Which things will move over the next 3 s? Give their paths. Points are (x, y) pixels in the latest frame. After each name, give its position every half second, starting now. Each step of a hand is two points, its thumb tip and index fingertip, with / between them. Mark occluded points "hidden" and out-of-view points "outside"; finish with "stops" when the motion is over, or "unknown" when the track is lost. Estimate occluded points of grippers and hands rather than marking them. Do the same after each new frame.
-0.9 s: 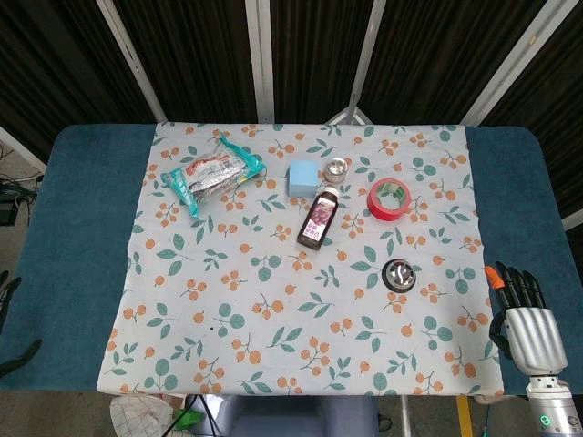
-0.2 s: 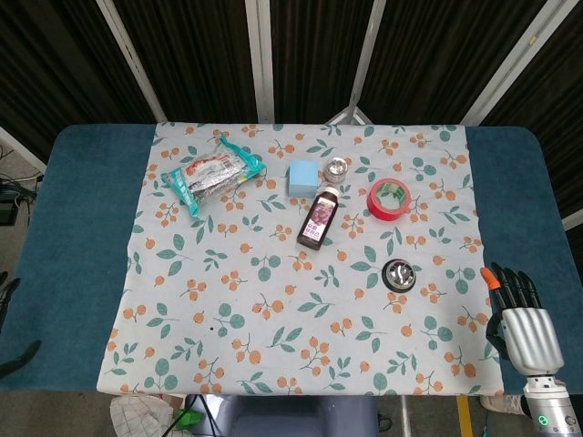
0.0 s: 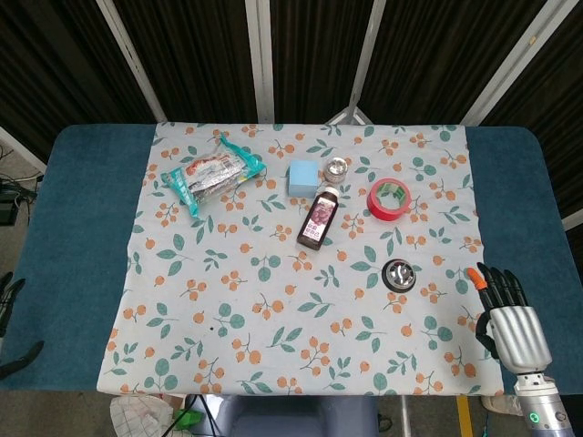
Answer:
right robot hand: (486, 315)/(469, 269) (441, 300)/(420, 259) (407, 283)/(390, 245) (392, 278)/(378, 246) (385, 273)/(370, 242) (404, 267)/(385, 228) (458, 293)/(439, 247)

